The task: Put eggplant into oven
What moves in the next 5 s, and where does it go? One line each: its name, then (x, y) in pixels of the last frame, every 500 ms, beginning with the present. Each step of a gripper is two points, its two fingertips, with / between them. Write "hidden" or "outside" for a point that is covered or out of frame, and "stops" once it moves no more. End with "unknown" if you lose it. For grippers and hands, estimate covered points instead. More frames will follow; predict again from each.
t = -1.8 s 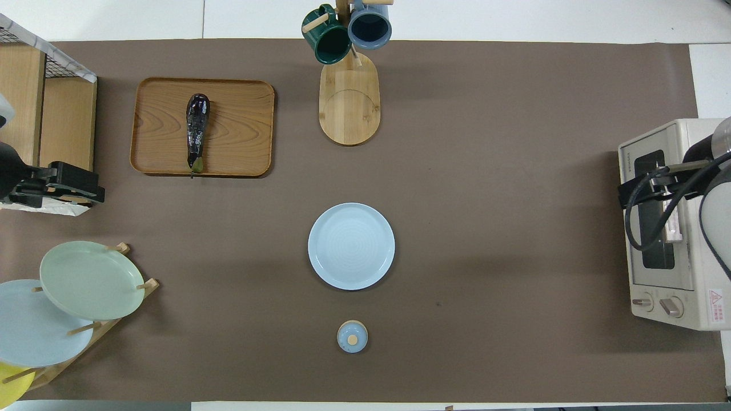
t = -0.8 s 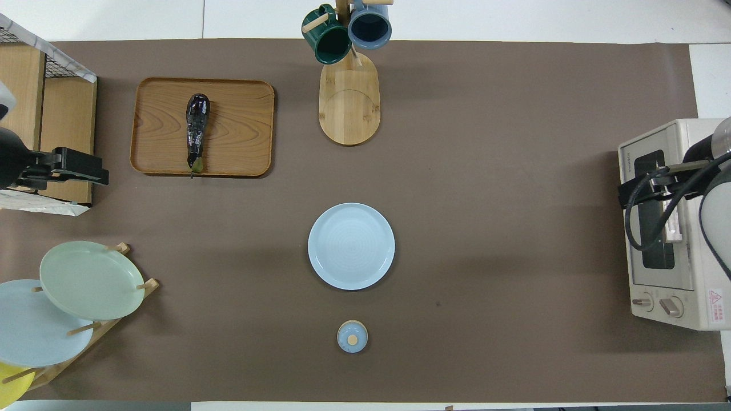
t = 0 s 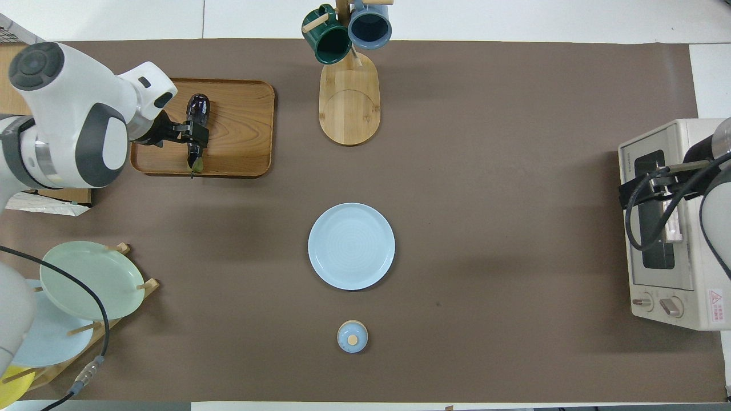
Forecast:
dark purple eggplant: (198, 131) (198, 131) (198, 131) (197, 131) (215, 153) (279, 212) (353, 246) stops
oven door with glass window: (656, 209) (656, 209) (656, 209) (655, 209) (642, 210) (612, 211) (598, 213) (594, 214) stops
robot's left gripper: (201, 141)/(161, 140) (214, 138)/(176, 135) (209, 140)/(178, 134) (201, 140)/(188, 137) (196, 158)/(180, 158) (287, 216)/(270, 218) (358, 251)/(344, 253) (362, 252)/(348, 253) (349, 236)/(316, 240) (251, 176)/(204, 183) (155, 177)/(106, 182)
robot's right gripper: (686, 193)/(626, 201) (665, 193)/(644, 196) (671, 199)/(671, 199) (675, 204)/(674, 205) (654, 205)/(653, 205) (573, 200)/(573, 201) (555, 203)/(555, 203) (547, 209)/(546, 209) (519, 213)/(518, 213) (450, 195)/(435, 198) (322, 225)/(295, 229)

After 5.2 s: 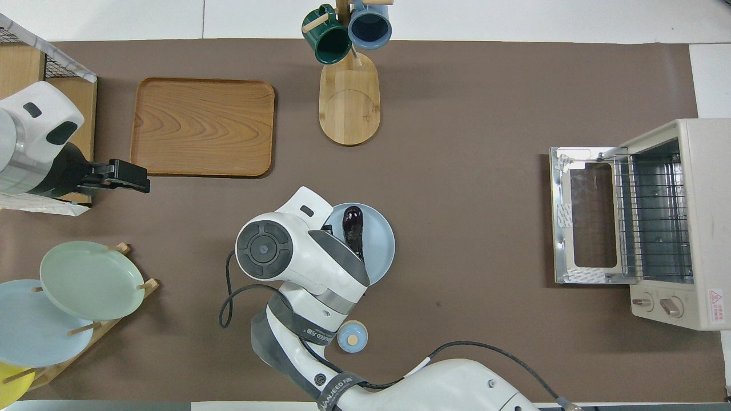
dark purple eggplant: (355, 243) (355, 243) (363, 240) (410, 222) (521, 185) hidden hidden hidden hidden (666, 193) (666, 193)
light blue plate: (352, 245) (352, 245) (358, 242) (400, 226) (522, 198) (625, 215) (685, 215) hidden hidden (664, 212) (664, 212)
robot's left gripper: (143, 184)/(91, 187) (130, 198)/(74, 199) (119, 191)/(61, 190) (118, 189)/(60, 188) (118, 188)/(60, 187) (117, 188)/(59, 187) (116, 186)/(58, 185) (116, 185)/(58, 184) (115, 185)/(57, 184) (108, 185)/(48, 184) (107, 185)/(48, 184)
robot's right gripper: (315, 232)/(286, 237) (319, 241)/(300, 244) (319, 251)/(309, 253) (347, 229)/(346, 230) (491, 202)/(489, 203) (561, 216)/(560, 217) (607, 226)/(605, 226) (627, 227)/(621, 229) (618, 219)/(598, 226) (536, 215)/(535, 216) (536, 223)/(535, 223)

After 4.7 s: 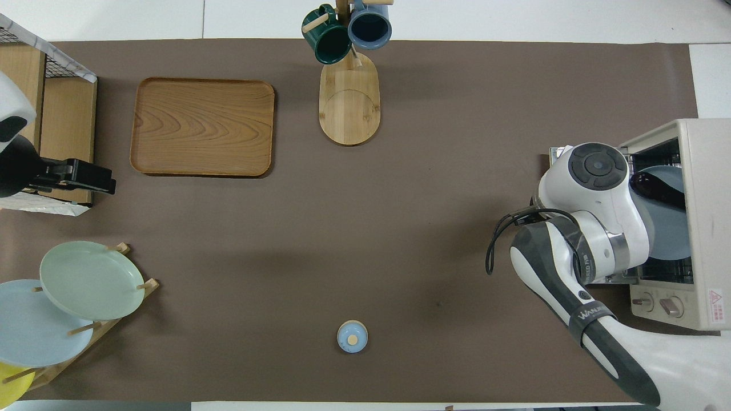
oven door with glass window: (592, 215) (592, 215) (593, 215) (598, 213) (619, 211) (641, 210) (656, 209) stops
robot's right gripper: (535, 219)/(535, 219) (537, 226)/(537, 226) (547, 224)/(546, 224) (557, 215)/(557, 216) (629, 200)/(629, 200) (664, 199)/(664, 199) (666, 198)/(661, 200) (688, 189)/(640, 205) (675, 184)/(619, 201) (688, 184)/(629, 195) (695, 185)/(636, 193)

